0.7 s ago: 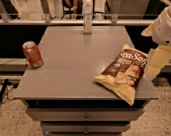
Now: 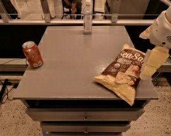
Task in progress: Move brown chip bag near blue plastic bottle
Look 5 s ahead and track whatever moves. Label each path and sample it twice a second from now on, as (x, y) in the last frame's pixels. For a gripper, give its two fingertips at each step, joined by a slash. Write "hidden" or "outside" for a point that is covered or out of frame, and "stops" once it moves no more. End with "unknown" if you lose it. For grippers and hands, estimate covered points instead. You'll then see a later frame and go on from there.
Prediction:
brown chip bag: (126, 72) (126, 72) (126, 72) (125, 72) (125, 72) (127, 70) (127, 68) (126, 63) (124, 49) (120, 38) (117, 35)
robot gripper with yellow fingers: (144, 78)/(140, 36) (133, 72)/(136, 39) (126, 67)/(131, 43) (122, 65)/(126, 50) (123, 62)/(126, 54) (127, 54)/(129, 52) (130, 49)/(132, 48) (129, 44)/(131, 43) (127, 30)/(129, 30) (124, 20)/(125, 20) (120, 17)/(122, 18)

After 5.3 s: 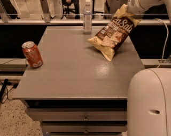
brown chip bag: (114, 34) (110, 33) (107, 32) (105, 31) (102, 31) (102, 31) (101, 31) (101, 32) (102, 35) stops
robot gripper with yellow fingers: (117, 16)/(119, 18) (113, 16)/(116, 17) (111, 15)/(113, 17) (109, 15)/(112, 17) (108, 14)/(110, 16) (107, 15)/(110, 17) (107, 15)/(109, 17) (105, 14)/(111, 19) (98, 10)/(117, 23) (102, 6)/(125, 20) (113, 8)/(128, 17)

